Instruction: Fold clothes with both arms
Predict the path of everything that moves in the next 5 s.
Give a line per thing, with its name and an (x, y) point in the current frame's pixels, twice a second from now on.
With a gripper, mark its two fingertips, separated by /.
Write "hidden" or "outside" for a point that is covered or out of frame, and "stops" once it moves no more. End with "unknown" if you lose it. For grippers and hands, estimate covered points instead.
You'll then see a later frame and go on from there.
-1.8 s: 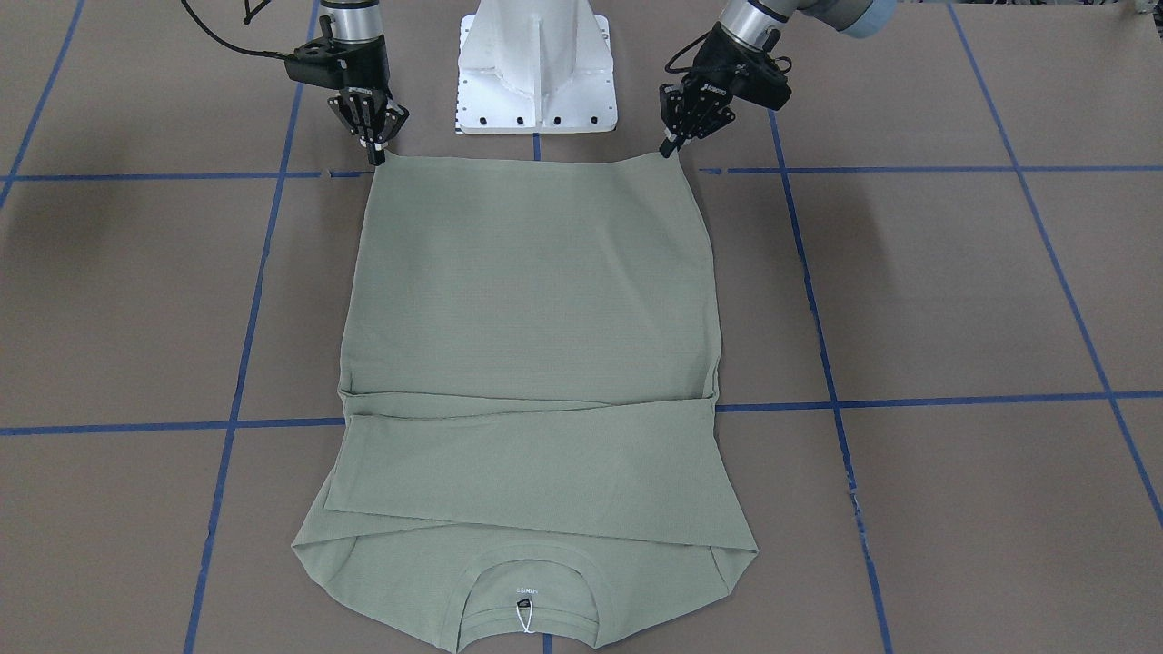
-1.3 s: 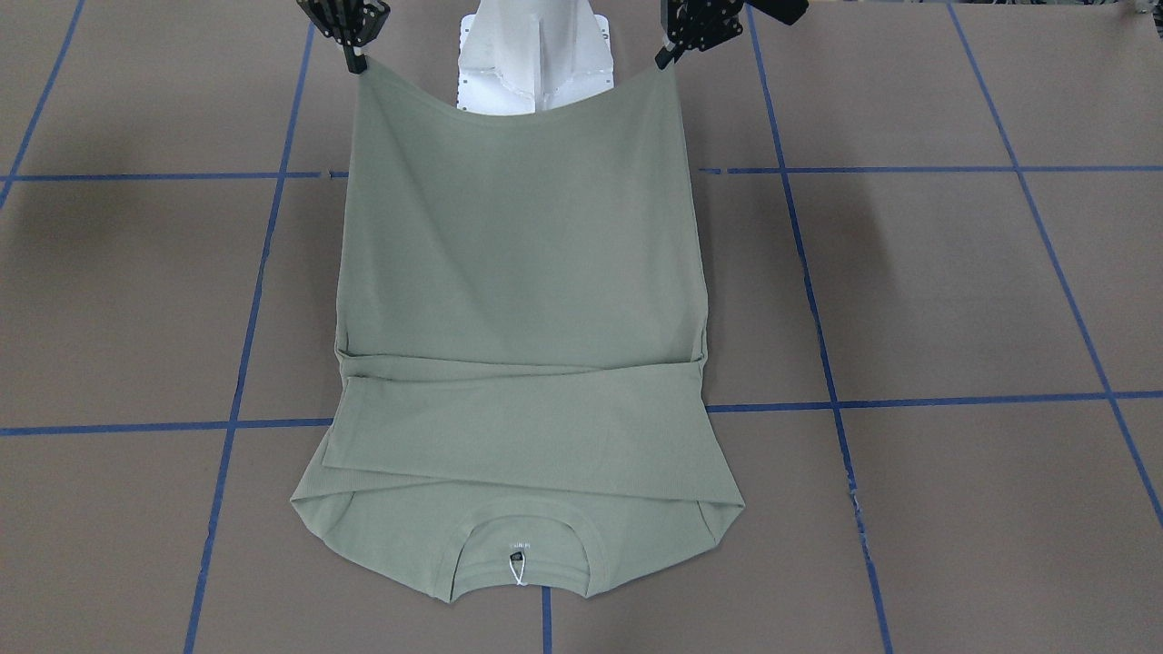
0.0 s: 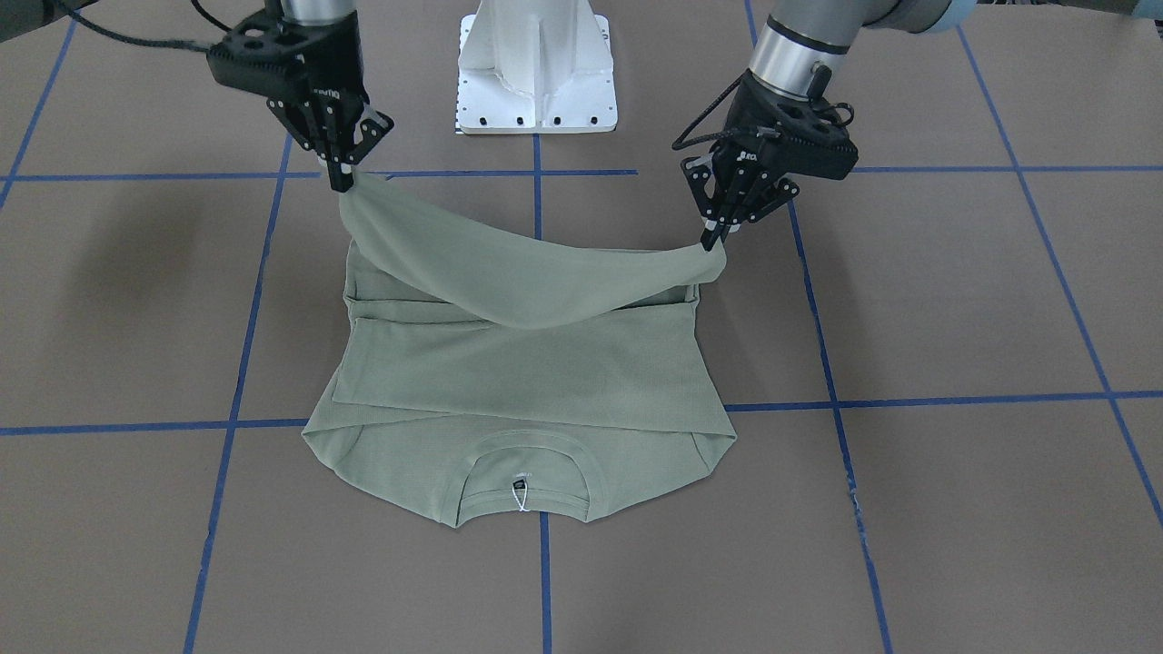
sage green T-shirt: (521, 365) (522, 370) (523, 374) (523, 378) (523, 378) (523, 378) (523, 378) (523, 378) (523, 378) (544, 390) (587, 416)
robot's left gripper: (711, 248)/(709, 247) (710, 360)/(708, 360) (717, 418)/(716, 419) (725, 432)/(724, 432) (735, 437)/(719, 437) (756, 398)/(691, 385) (739, 315)/(681, 301) (725, 284)/(678, 275) (711, 280)/(677, 273) (695, 278)/(694, 277) (768, 321)/(766, 321)
robot's right gripper: (344, 194)/(344, 194) (320, 352)/(319, 351) (303, 426)/(303, 426) (297, 434)/(296, 434) (306, 442)/(295, 439) (352, 425)/(288, 415) (360, 417)/(288, 408) (362, 416)/(291, 407) stops

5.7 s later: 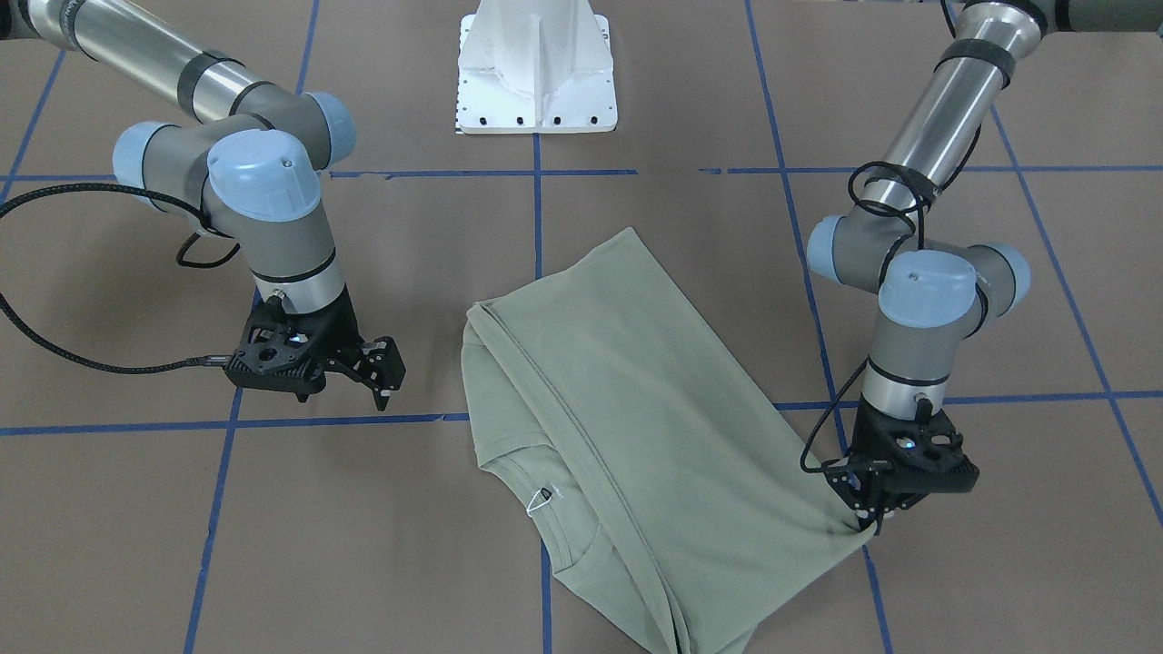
sage green T-shirt: (647, 452) (661, 459) (676, 465) (690, 471) (692, 472) (692, 472) (693, 470) (694, 469) (652, 429) (605, 383) (572, 352)
robot's left gripper: (867, 522)/(865, 522) (934, 576)/(918, 574) (910, 522)/(838, 503) (888, 507)/(816, 486) (886, 505)/(815, 485) (888, 504)/(817, 483) (887, 503)/(816, 482) (885, 497)/(814, 476) (880, 492)/(809, 470) (875, 489)/(804, 467) (869, 487)/(799, 464)
robot's right gripper: (381, 406)/(310, 398) (413, 393)/(344, 385) (509, 382)/(452, 366) (537, 376)/(491, 360) (531, 377)/(495, 364) (530, 374)/(507, 366) (528, 371)/(513, 366) (522, 356)/(520, 355) (479, 237)/(477, 236) (465, 178)/(464, 178) (488, 177)/(454, 175)

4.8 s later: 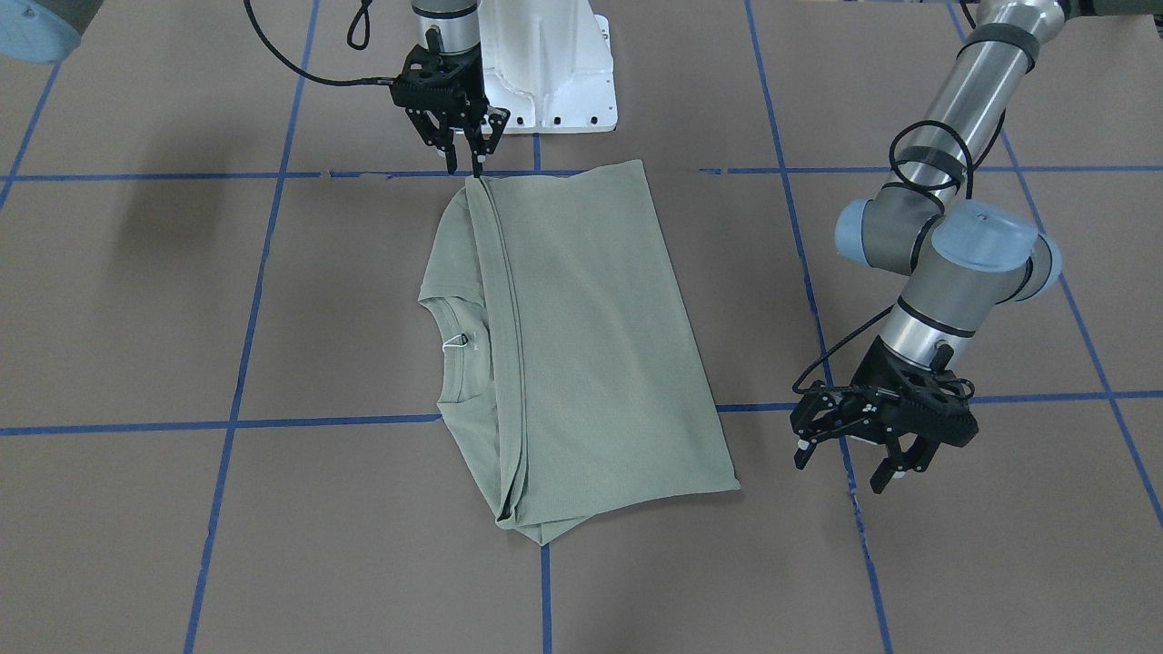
robot's left gripper: (870, 487)/(800, 464) (867, 486)/(797, 463) (863, 484)/(794, 461) (856, 480)/(787, 459) (852, 479)/(785, 457) (852, 479)/(784, 457) (852, 479)/(784, 457) (850, 478)/(783, 456) (826, 448)/(762, 426) (764, 297)/(708, 278) (689, 185)/(648, 182)
robot's right gripper: (477, 176)/(456, 174) (507, 178)/(448, 182) (510, 187)/(460, 197) (492, 194)/(472, 199) (483, 196)/(481, 197) (460, 198)/(460, 198) (426, 197)/(426, 197) (440, 193)/(416, 194) (475, 205)/(414, 209) (470, 200)/(416, 207) (449, 209)/(401, 210)

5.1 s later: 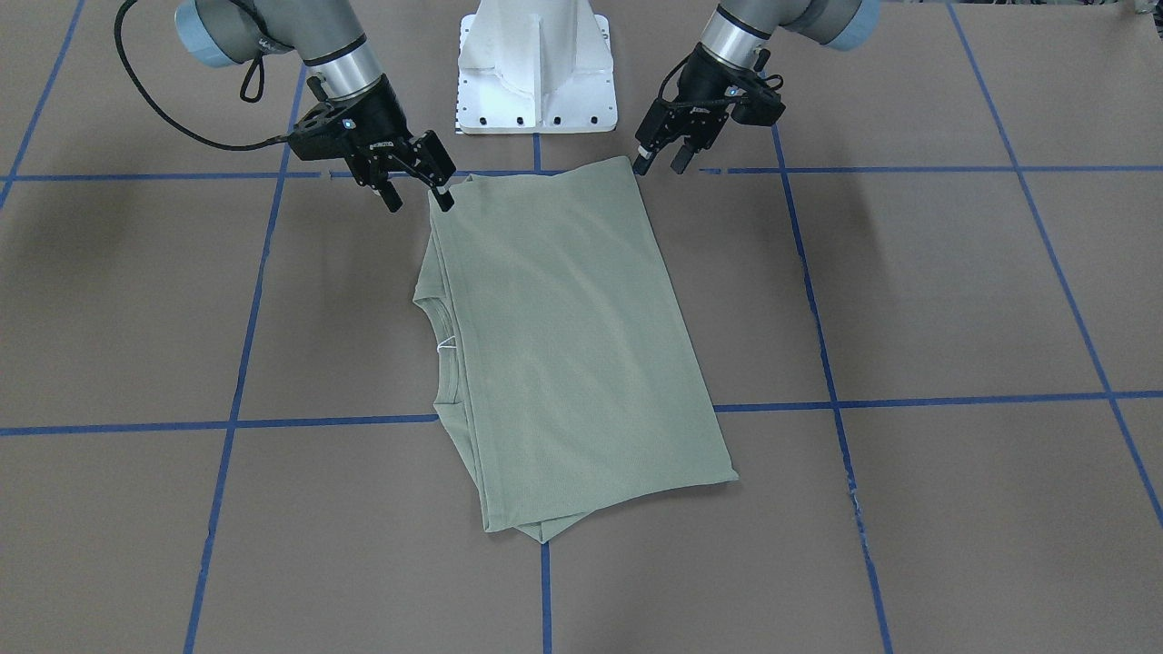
robot's left gripper: (675, 174)/(640, 174) (648, 156)/(620, 160) (635, 155)/(609, 159) (631, 156)/(605, 159) (626, 159)/(602, 162) (624, 161)/(602, 165) (611, 166)/(610, 166) stops
robot's right gripper: (448, 211)/(400, 211) (445, 215)/(398, 215) (445, 215)/(397, 215) (445, 215)/(398, 215) (446, 214)/(399, 214) (447, 214)/(400, 214) (447, 215)/(400, 215) (450, 217)/(408, 209) (469, 201)/(427, 188) (473, 201)/(431, 188) (476, 206)/(438, 195)

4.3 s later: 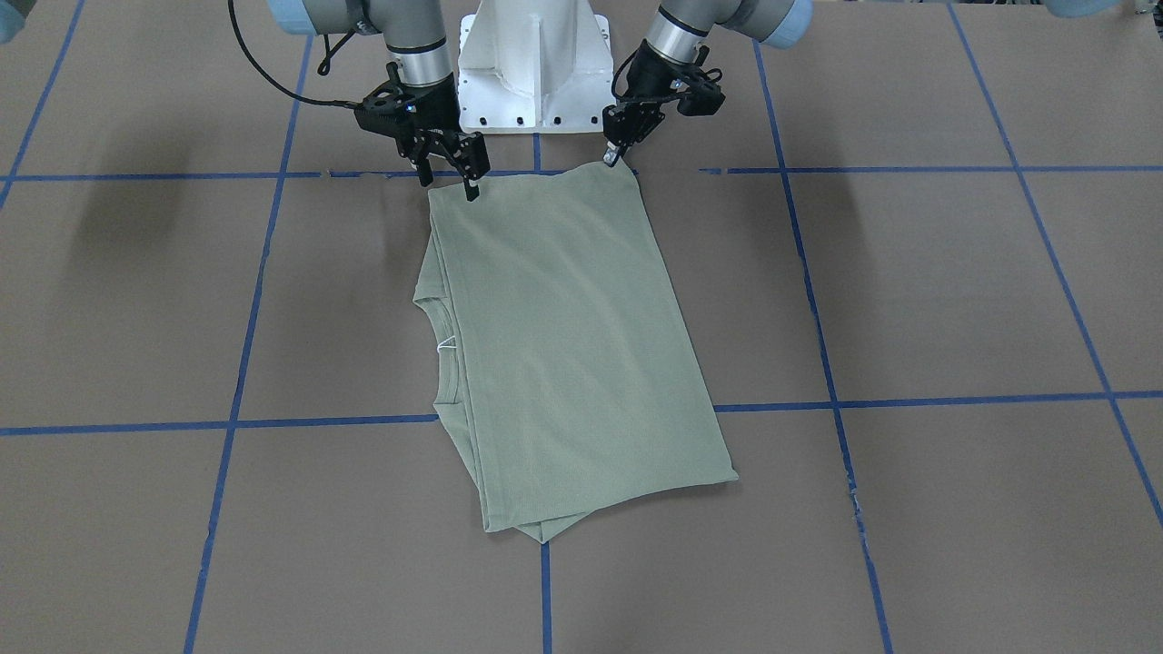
sage green T-shirt: (569, 345) (569, 345) (569, 345) (569, 345) (569, 345) (569, 339) (564, 312) (559, 283) (557, 271) (560, 295) (562, 312)
robot's left gripper: (610, 165)/(608, 165) (609, 163)/(607, 164) (608, 163)/(607, 163) (608, 162)/(606, 163) (608, 162)/(606, 162) (604, 144)/(603, 144) (612, 62)/(610, 61) (618, 54)/(616, 53) (618, 148)/(615, 148) (644, 243)/(642, 243) (667, 334)/(664, 335)
robot's right gripper: (473, 200)/(430, 187) (473, 203)/(434, 191) (478, 209)/(441, 197) (479, 210)/(455, 203) (467, 209)/(466, 209) (465, 189)/(463, 188) (454, 97)/(453, 97) (456, 99)/(455, 99) (471, 200)/(470, 200) (478, 250)/(476, 250) (490, 304)/(488, 304)

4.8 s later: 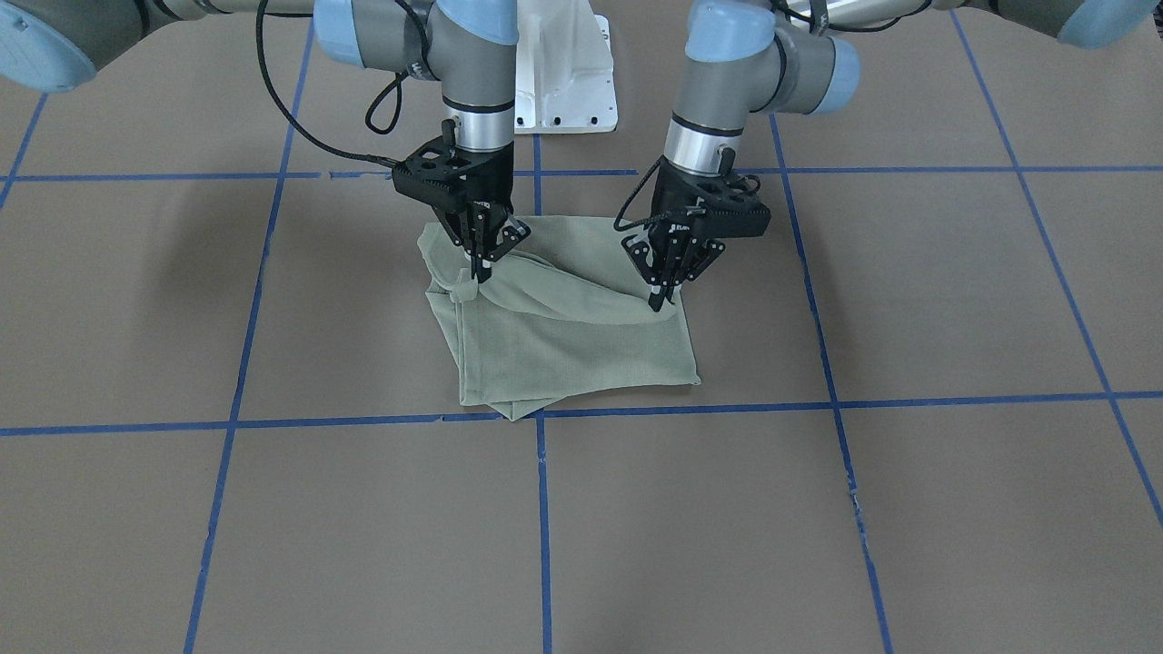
sage green T-shirt: (561, 311) (564, 314) (567, 318) (569, 322) (569, 322) (556, 342) (540, 369) (535, 375) stops
robot's left gripper: (660, 309)/(658, 310) (676, 356)/(673, 357) (675, 359)/(668, 359) (704, 344)/(648, 337) (713, 340)/(647, 329) (712, 339)/(647, 328) (711, 338)/(646, 327) (710, 338)/(645, 327) (691, 357)/(628, 351) (658, 402)/(607, 405) (671, 428)/(626, 432)
robot's right gripper: (483, 283)/(482, 283) (491, 336)/(489, 336) (477, 358)/(473, 357) (520, 347)/(476, 335) (549, 315)/(487, 306) (531, 347)/(468, 339) (469, 435)/(400, 424) (514, 437)/(440, 431) (525, 431)/(447, 431) (505, 422)/(426, 425) (500, 419)/(421, 422)

